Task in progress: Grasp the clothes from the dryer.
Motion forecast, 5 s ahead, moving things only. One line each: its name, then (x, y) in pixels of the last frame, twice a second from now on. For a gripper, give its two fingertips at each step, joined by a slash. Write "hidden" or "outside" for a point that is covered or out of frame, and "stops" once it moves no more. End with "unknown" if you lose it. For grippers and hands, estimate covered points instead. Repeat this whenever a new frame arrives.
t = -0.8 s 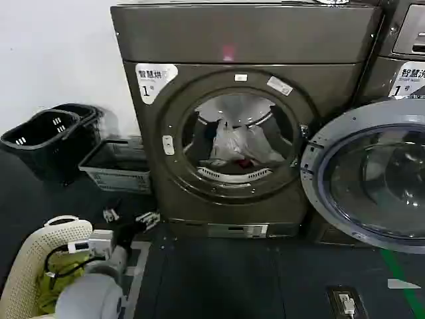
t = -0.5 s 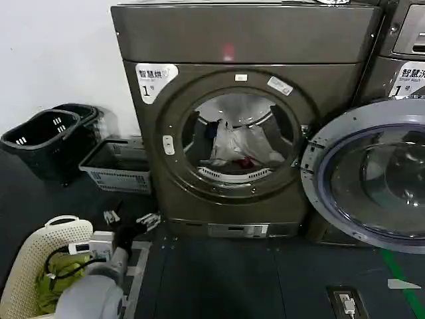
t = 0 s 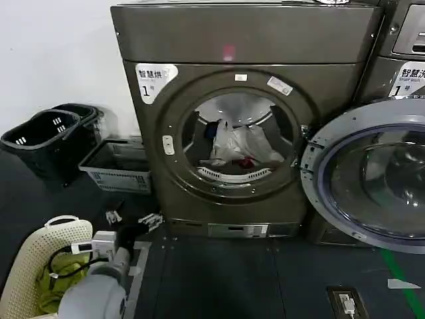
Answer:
light grey garment: (242, 144) (235, 144) (227, 144) (217, 144) (207, 144) (202, 145) (201, 146) (202, 150) (200, 157) (201, 163) (202, 171)
robot's left gripper: (130, 199)/(157, 201) (130, 200)/(157, 201) (130, 200)/(157, 201) (132, 201)/(159, 202) (135, 200)/(161, 203) (135, 200)/(162, 203) (136, 200)/(162, 203) stops

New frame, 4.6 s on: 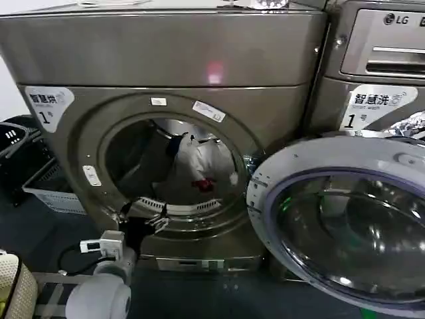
light grey garment: (202, 164) (202, 173) (201, 181) (201, 189) (201, 193) stops
robot's left gripper: (137, 201)/(164, 203) (139, 202)/(165, 204) (140, 202)/(166, 204) (148, 198)/(173, 200) (165, 180)/(186, 184) (194, 169)/(203, 188) (202, 190)/(196, 210) (205, 200)/(199, 219) (208, 207)/(202, 227) (204, 222)/(204, 222) (205, 225)/(205, 225)

